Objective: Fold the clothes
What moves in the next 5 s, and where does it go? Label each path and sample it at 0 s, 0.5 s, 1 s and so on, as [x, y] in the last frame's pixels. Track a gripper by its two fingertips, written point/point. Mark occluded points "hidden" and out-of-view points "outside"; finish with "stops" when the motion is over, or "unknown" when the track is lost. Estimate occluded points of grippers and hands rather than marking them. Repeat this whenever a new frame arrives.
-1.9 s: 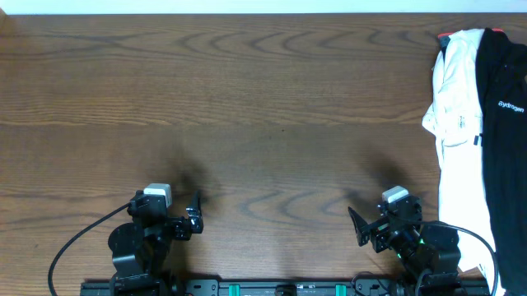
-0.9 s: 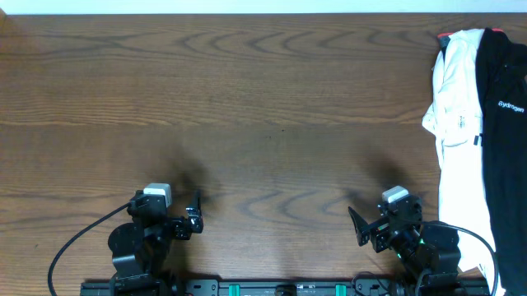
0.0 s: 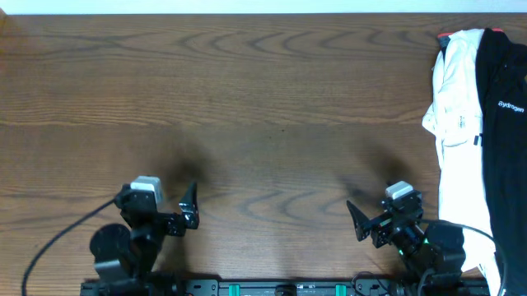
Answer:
black polo shirt: [511, 156] [511, 156] [511, 156] [511, 156] [511, 156] [512, 154] [464, 145] [398, 139] [340, 136] [317, 136] [298, 138]
robot's left gripper: [152, 175]/[195, 180] [142, 157]/[185, 153] [145, 147]/[187, 142] [146, 147]/[188, 141] [145, 141]/[187, 136] [145, 140]/[187, 136] [138, 138]/[181, 133] [95, 129]/[146, 122] [99, 130]/[150, 123] [193, 88]/[223, 92] [232, 104]/[247, 107]
robot's right gripper: [349, 202]/[387, 184] [355, 173]/[395, 165] [367, 119]/[408, 125] [473, 76]/[508, 99] [492, 90]/[516, 110] [491, 103]/[491, 103] [459, 54]/[459, 54] [275, 99]/[280, 98] [281, 99]/[306, 94] [347, 90]/[376, 96] [347, 94]/[376, 99]

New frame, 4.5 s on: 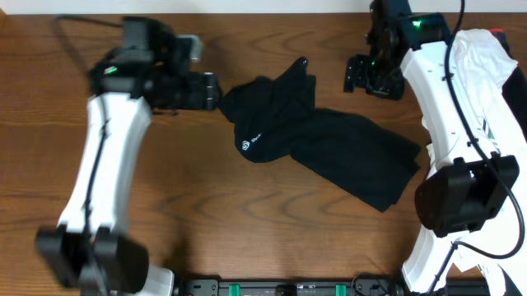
black polo shirt: [317, 136] [298, 138] [279, 140] [264, 142] [252, 143] [246, 143] [253, 142] [266, 140] [267, 138] [269, 130] [272, 122]
robot's left gripper: [193, 88]/[223, 92] [232, 104]/[247, 107] [195, 107]/[196, 107] [138, 113]/[149, 112] [125, 117]/[154, 114] [124, 117]/[155, 114] [134, 113]/[170, 108] [195, 97]/[225, 98] [236, 106]/[254, 108] [228, 110]/[229, 110] [190, 71]/[191, 71]
robot's right gripper: [347, 90]/[376, 96] [347, 94]/[376, 99] [347, 94]/[379, 100] [349, 123]/[375, 126] [330, 148]/[353, 149] [329, 142]/[330, 142] [352, 129]/[352, 129] [360, 127]/[360, 127] [360, 126]/[360, 126] [362, 126]/[362, 126] [372, 126]/[372, 126]

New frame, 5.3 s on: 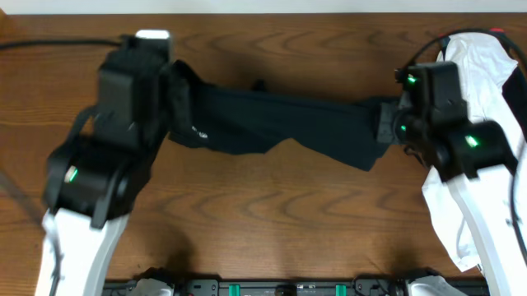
black polo shirt: [276, 120] [243, 157] [243, 146] [260, 110] [268, 110] [268, 130] [252, 157] [240, 177] stops
robot's left gripper: [167, 76]/[168, 76] [111, 113]/[112, 113] [109, 136]/[111, 136] [129, 62]/[131, 62] outside [117, 107]/[144, 110] [110, 116]/[150, 117] [119, 115]/[157, 116] [103, 118]/[141, 115] stops
robot's right gripper: [386, 116]/[386, 116] [403, 112]/[403, 112] [399, 137]/[399, 137] [408, 99]/[408, 99] [388, 37]/[388, 37] [372, 113]/[395, 107] [352, 127]/[373, 123] [268, 174]/[280, 165] [233, 189]/[244, 177] [237, 185]/[248, 174] [243, 181]/[243, 181]

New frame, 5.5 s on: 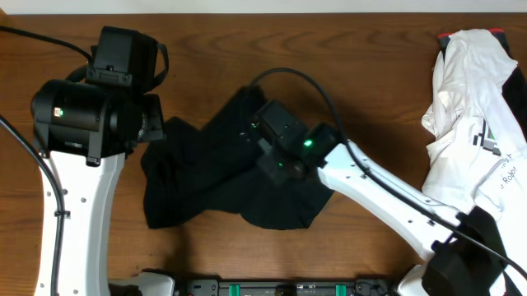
black polo shirt: [240, 169] [243, 167] [247, 166] [251, 164] [250, 164] [253, 159] [258, 136] [222, 165] [212, 164] [235, 116] [258, 67]
robot's left gripper: [106, 120]/[147, 116] [126, 150]/[162, 146] [173, 193]/[200, 186] [173, 195]/[198, 189] [173, 196]/[185, 193] [173, 181]/[174, 181] [121, 110]/[123, 110] outside [71, 33]/[73, 33] outside [124, 31]/[133, 33]
robot's right gripper: [277, 159]/[277, 159] [337, 147]/[337, 147] [338, 144]/[338, 144] [338, 144]/[338, 144] [338, 144]/[338, 144] [343, 142]/[343, 142] [386, 98]/[386, 98] [434, 88]/[434, 88] [394, 40]/[394, 40] outside [392, 73]/[400, 72]

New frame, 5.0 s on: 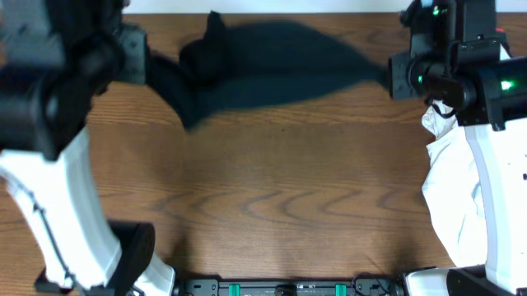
black polo shirt: [258, 67] [271, 95] [271, 95] [271, 95] [271, 95] [269, 98] [267, 109] [266, 115] stops
robot's left gripper: [124, 31]/[133, 33] [112, 36]/[145, 41] [40, 104]/[92, 101] [184, 137]/[203, 136] [206, 158]/[221, 156] [212, 172]/[215, 172] [205, 202]/[214, 200] [203, 157]/[222, 156] [204, 108]/[227, 114] [203, 105]/[219, 110] [173, 112]/[174, 112]
robot's right gripper: [392, 73]/[400, 72] [378, 105]/[408, 96] [373, 116]/[407, 110] [361, 98]/[398, 98] [356, 107]/[391, 107] [357, 106]/[390, 107] [356, 106]/[391, 107] [350, 124]/[381, 125] [339, 141]/[369, 144] [335, 141]/[365, 144] [343, 141]/[361, 143]

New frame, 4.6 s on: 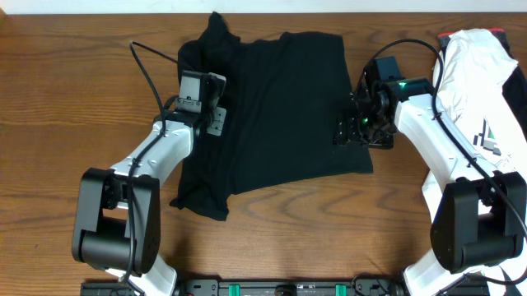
black polo shirt: [266, 115] [264, 115] [263, 115] [263, 119] [266, 122] [268, 124] [266, 124] [263, 125] [258, 126] stops
robot's left gripper: [206, 108]/[215, 111] [162, 113]/[163, 113] [151, 119]/[152, 119] [139, 122]/[140, 122] [120, 132]/[134, 128] [129, 117]/[149, 112] [169, 135]/[177, 134] [153, 149]/[158, 148] [149, 150]/[157, 148] [146, 148]/[158, 145] [125, 114]/[144, 109]
robot's right gripper: [335, 141]/[365, 144] [343, 147]/[361, 148] [344, 166]/[365, 170] [380, 176]/[380, 176] [395, 185]/[398, 186] [392, 158]/[408, 163] [362, 116]/[368, 117] [344, 100]/[347, 100] [348, 105]/[348, 105] [382, 103]/[383, 103] [383, 84]/[400, 87]

